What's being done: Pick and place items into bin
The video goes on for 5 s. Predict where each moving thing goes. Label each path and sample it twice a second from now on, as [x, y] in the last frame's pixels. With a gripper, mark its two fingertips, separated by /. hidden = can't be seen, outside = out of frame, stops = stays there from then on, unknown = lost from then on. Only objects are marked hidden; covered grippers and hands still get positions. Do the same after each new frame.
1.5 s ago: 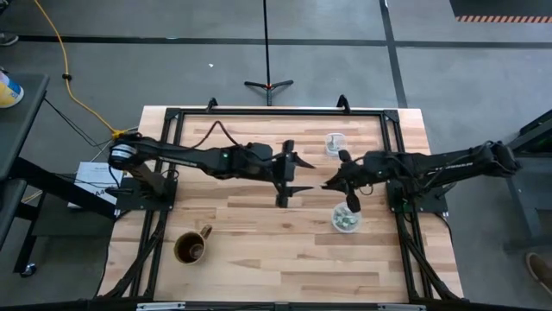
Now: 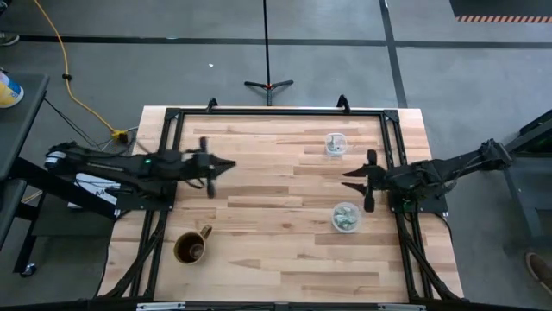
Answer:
robot's left gripper: [237, 160]/[238, 164] [213, 161]/[214, 163] [212, 161]/[212, 162] [213, 162]/[213, 163] [218, 167]/[218, 169] [219, 171]/[219, 173] [218, 168]/[219, 173] stops
robot's right gripper: [341, 183]/[341, 176] [355, 175]/[355, 170] [352, 180]/[352, 180] [348, 169]/[348, 169] stops

